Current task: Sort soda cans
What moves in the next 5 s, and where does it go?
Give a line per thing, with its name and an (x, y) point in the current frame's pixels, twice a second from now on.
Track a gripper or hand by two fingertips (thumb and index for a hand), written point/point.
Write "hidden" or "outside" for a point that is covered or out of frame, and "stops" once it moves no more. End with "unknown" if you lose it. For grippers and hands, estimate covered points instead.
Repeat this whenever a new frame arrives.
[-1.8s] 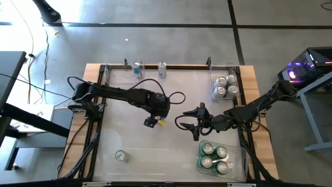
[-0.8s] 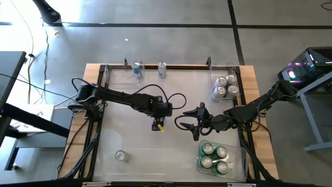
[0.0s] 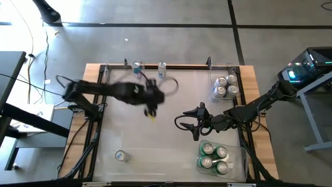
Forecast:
human hand: outside outside outside (114, 183)/(114, 179) (106, 185)/(107, 180) (107, 184)/(107, 178) (108, 183)/(107, 177) (111, 182)/(109, 175) (122, 180)/(120, 174) (137, 171)/(135, 164) (142, 171)/(140, 164)
robot's left gripper: (160, 93)/(160, 102) (135, 65)/(137, 73) (137, 68)/(138, 75) (139, 73)/(138, 79) (138, 70)/(139, 76) (138, 72)/(138, 79) (138, 72)/(138, 79) (133, 71)/(134, 79) (144, 60)/(146, 69) (159, 60)/(161, 69) (161, 63)/(163, 71)

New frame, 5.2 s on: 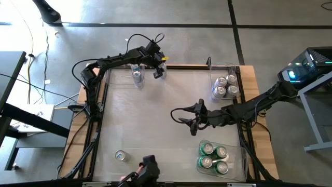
slim silver and blue can: (162, 70) (160, 66) hidden hidden (128, 69) stops
human hand: (143, 172)/(142, 166) (136, 181)/(135, 178) outside outside outside outside outside outside outside outside outside
robot's left gripper: (162, 64)/(164, 72) (164, 64)/(165, 70) (133, 48)/(139, 54) (119, 54)/(125, 58) (124, 63)/(129, 66) (124, 64)/(131, 68) (124, 63)/(131, 68) (127, 64)/(133, 70) (145, 94)/(144, 105) (156, 133)/(148, 146) (137, 149)/(133, 161)

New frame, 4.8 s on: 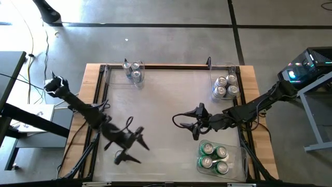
robot's left gripper: (150, 151)/(142, 163) (123, 148)/(124, 158) (117, 147)/(118, 158) (113, 149)/(110, 160) (111, 149)/(110, 160) (115, 145)/(116, 157) (119, 146)/(119, 158) (123, 148)/(122, 160) (126, 147)/(122, 160) (126, 150)/(121, 162) (129, 150)/(125, 163)

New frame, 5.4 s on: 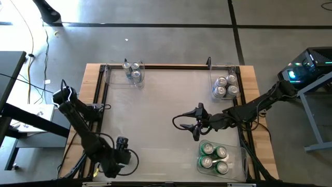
slim silver and blue can: hidden hidden hidden (137, 129) (125, 83) hidden hidden hidden (129, 78) stops
robot's left gripper: (129, 153)/(125, 166) (125, 150)/(122, 163) (127, 150)/(125, 159) (134, 126)/(137, 135) (119, 82)/(125, 87) (120, 73)/(126, 77) (124, 71)/(130, 75) (124, 75)/(131, 78) (124, 74)/(130, 78) (120, 69)/(127, 74) (125, 78)/(127, 83)
robot's right gripper: (180, 125)/(182, 115) (180, 125)/(182, 115) (180, 125)/(182, 115) (180, 125)/(182, 115) (180, 123)/(182, 114) (179, 120)/(181, 111) (179, 121)/(181, 112) (179, 121)/(181, 112) (179, 121)/(181, 112) (180, 119)/(183, 110) (201, 110)/(202, 104)

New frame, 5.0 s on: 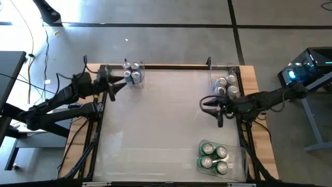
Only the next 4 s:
robot's left gripper: (125, 78)/(127, 83) (132, 87)/(133, 91) (130, 90)/(130, 91) (129, 94)/(129, 94) (131, 101)/(131, 101) (131, 101)/(131, 101) (131, 102)/(131, 102) stops
robot's right gripper: (201, 110)/(202, 104) (206, 107)/(205, 107) (210, 102)/(210, 102) (208, 107)/(208, 107) (207, 109)/(207, 109) (207, 110)/(207, 110) (207, 114)/(207, 114) stops

